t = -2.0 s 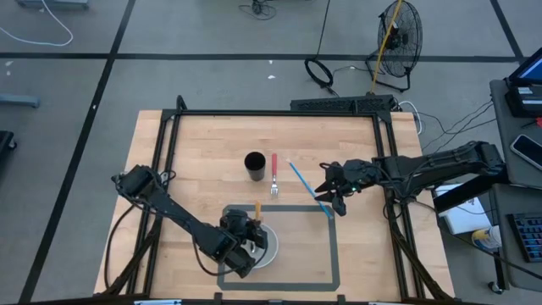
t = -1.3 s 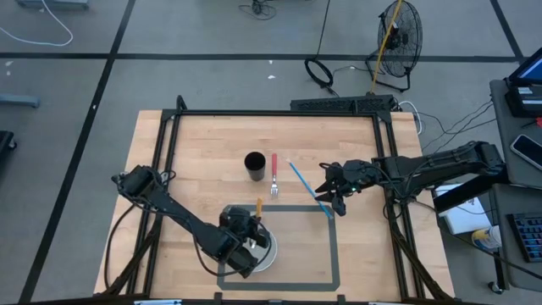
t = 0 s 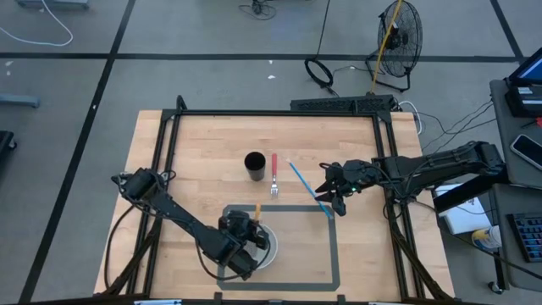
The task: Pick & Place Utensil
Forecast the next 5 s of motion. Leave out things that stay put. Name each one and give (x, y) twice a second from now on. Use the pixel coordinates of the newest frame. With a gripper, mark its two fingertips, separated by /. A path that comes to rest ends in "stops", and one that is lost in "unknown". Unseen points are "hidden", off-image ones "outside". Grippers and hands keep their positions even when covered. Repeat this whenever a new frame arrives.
robot's left gripper: (255, 219)/(257, 220) (252, 219)/(257, 220) (243, 208)/(249, 210) (225, 172)/(230, 176) (199, 156)/(203, 160) (201, 172)/(203, 176) (201, 173)/(202, 177) (200, 169)/(202, 174) stops
robot's right gripper: (315, 198)/(315, 192) (315, 198)/(315, 192) (315, 198)/(315, 192) (313, 194)/(314, 188) (294, 184)/(295, 180) (277, 182)/(281, 178) (275, 176)/(280, 174) (274, 175)/(279, 171) (273, 178)/(281, 172) (271, 182)/(278, 176) (271, 184)/(279, 179)

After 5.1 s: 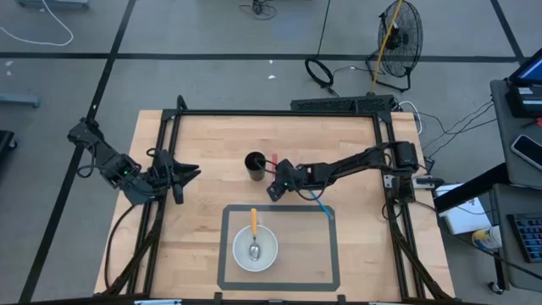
pink-handled fork: (274, 176) (273, 178) (272, 179) (271, 180) (269, 180) (268, 180) (269, 179) (274, 180) (286, 184) (302, 184) (302, 184)
robot's right gripper: (271, 185)/(279, 180) (275, 191)/(282, 185) (279, 192)/(285, 187) (270, 183)/(275, 178) (269, 182)/(275, 176) (268, 185)/(274, 179) (278, 185)/(282, 181) (289, 188)/(292, 185) (303, 191)/(306, 188) (298, 188)/(301, 185) (297, 187)/(303, 181)

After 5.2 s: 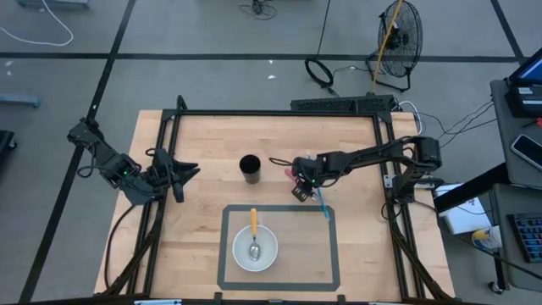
pink-handled fork: (302, 184) (302, 184) (302, 184) (302, 184) (302, 178) (301, 170) (296, 166) (288, 166) (286, 169) stops
robot's left gripper: (199, 165)/(201, 169) (199, 164)/(201, 168) (198, 162)/(200, 166) (198, 162)/(200, 166) (198, 161)/(200, 165) (201, 163)/(203, 167) (211, 169)/(212, 173) (241, 171)/(242, 176) (262, 166)/(262, 172) (270, 163)/(270, 174) (282, 163)/(280, 173)
robot's right gripper: (300, 188)/(305, 183) (305, 188)/(308, 185) (308, 186)/(309, 185) (306, 186)/(306, 185) (303, 181)/(304, 180) (300, 172)/(301, 171) (295, 167)/(296, 166) (289, 168)/(289, 167) (287, 174)/(288, 173) stops

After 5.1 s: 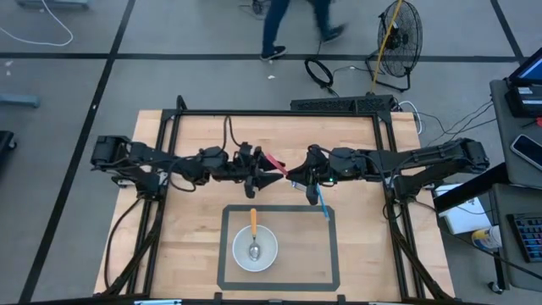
robot's right gripper: (286, 175)/(287, 173) (286, 175)/(287, 173) (286, 175)/(286, 173) (286, 175)/(287, 173) (286, 175)/(287, 173) (286, 175)/(287, 173) (286, 175)/(287, 173) (286, 175)/(287, 173) (286, 177)/(287, 170) (286, 182)/(289, 169) (289, 195)/(292, 179)

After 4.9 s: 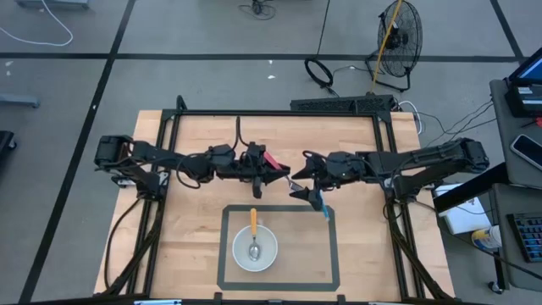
pink-handled fork: (283, 172) (280, 171) (264, 181) (248, 207) (244, 221) (248, 230) (252, 239) (254, 242) (253, 242) (253, 239) (254, 238)
robot's left gripper: (290, 169)/(290, 172) (286, 168)/(286, 171) (270, 179)/(270, 182) (257, 209)/(256, 211) (249, 217)/(249, 220) (256, 234)/(256, 236) (263, 243)/(264, 245) (262, 239)/(263, 242) (258, 235)/(260, 240) (255, 231)/(260, 240) (247, 220)/(251, 228)
robot's right gripper: (289, 193)/(292, 178) (298, 201)/(302, 185) (306, 199)/(310, 183) (306, 186)/(313, 171) (304, 182)/(311, 167) (303, 182)/(308, 166) (303, 184)/(308, 168) stops

